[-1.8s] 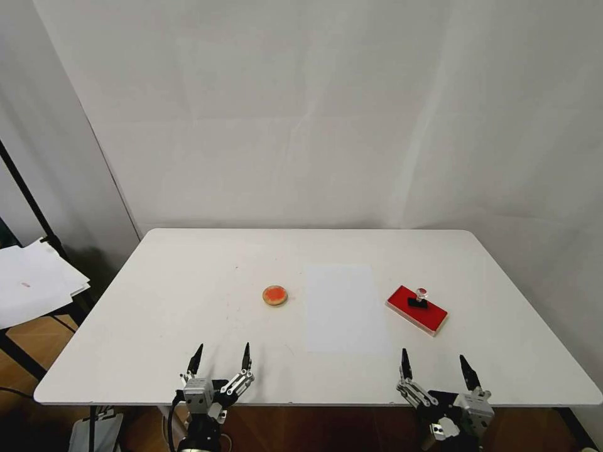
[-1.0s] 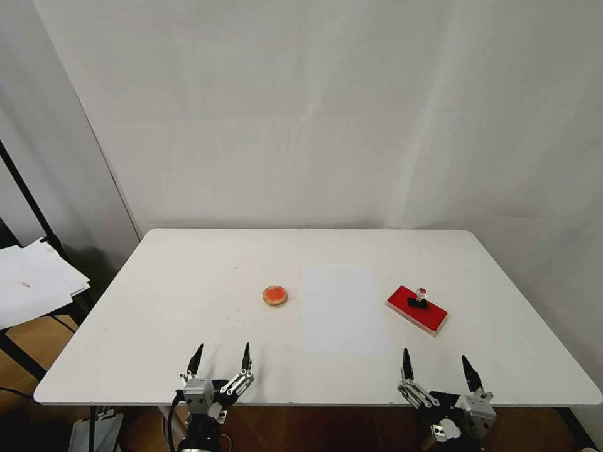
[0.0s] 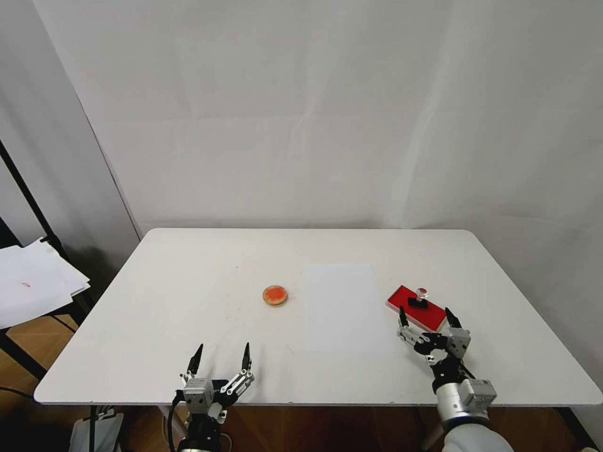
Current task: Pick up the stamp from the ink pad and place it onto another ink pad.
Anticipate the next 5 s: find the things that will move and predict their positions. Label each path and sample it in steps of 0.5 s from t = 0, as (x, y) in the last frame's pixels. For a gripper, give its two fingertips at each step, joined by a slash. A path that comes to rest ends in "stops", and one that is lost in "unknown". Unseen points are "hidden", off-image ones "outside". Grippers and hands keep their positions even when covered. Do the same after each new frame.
stamp with clear handle and black base: (419, 299) (419, 299) (419, 299) (418, 298) (412, 298) (383, 302) (354, 305) (336, 308) (338, 311) (334, 285) (307, 284)
robot's right gripper: (453, 309)/(408, 305) (437, 298)/(396, 296) (434, 296)/(400, 293) (425, 292)/(413, 291) (420, 292)/(417, 292) (379, 284)/(376, 284) (346, 288)/(344, 288) (339, 307)/(336, 307) (339, 315)/(337, 316) (338, 280)/(335, 280) (309, 277)/(306, 277)

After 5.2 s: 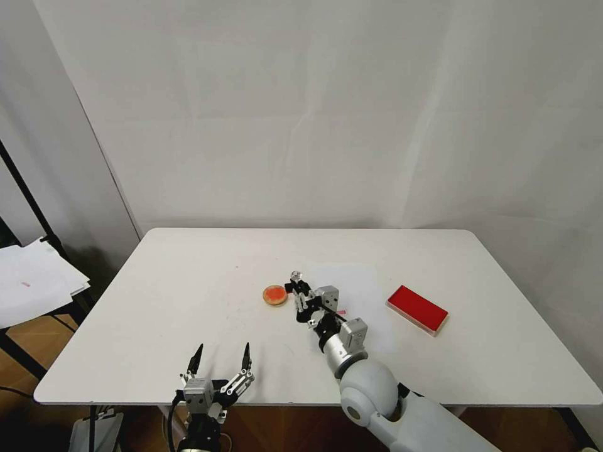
stamp with clear handle and black base: (296, 283) (267, 285) (270, 285) (271, 287) (273, 288) stops
robot's right gripper: (296, 278)/(294, 279) (269, 280)/(266, 281) (271, 280)/(269, 281) (272, 282)/(269, 282) (275, 281)/(272, 282) (280, 282)/(267, 285) (290, 281)/(256, 288) (403, 293)/(360, 298) (445, 348)/(394, 351) (430, 350)/(381, 351) (429, 347)/(381, 347)

